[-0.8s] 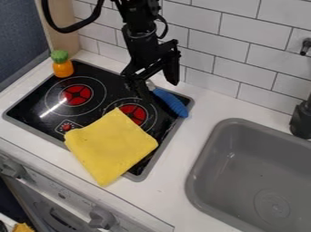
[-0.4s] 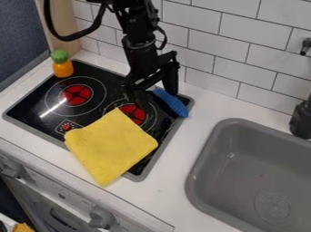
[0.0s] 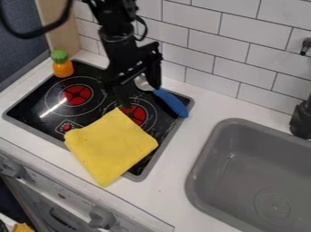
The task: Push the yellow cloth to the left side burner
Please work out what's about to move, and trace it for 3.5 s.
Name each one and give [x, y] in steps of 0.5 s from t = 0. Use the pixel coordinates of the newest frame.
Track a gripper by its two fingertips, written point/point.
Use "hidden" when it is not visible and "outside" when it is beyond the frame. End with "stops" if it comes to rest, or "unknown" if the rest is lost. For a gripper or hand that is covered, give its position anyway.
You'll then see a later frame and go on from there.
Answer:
yellow cloth: [110, 145] [110, 145] [112, 143] [116, 138] [121, 134] [130, 120] [111, 106] [88, 99]
black robot gripper: [127, 108]/[157, 89] [104, 136]/[137, 115] [93, 153]/[127, 132] [102, 151]/[133, 132] [110, 150]/[139, 133] [119, 134]/[146, 118] [101, 118]/[125, 102] [75, 111]/[97, 93]

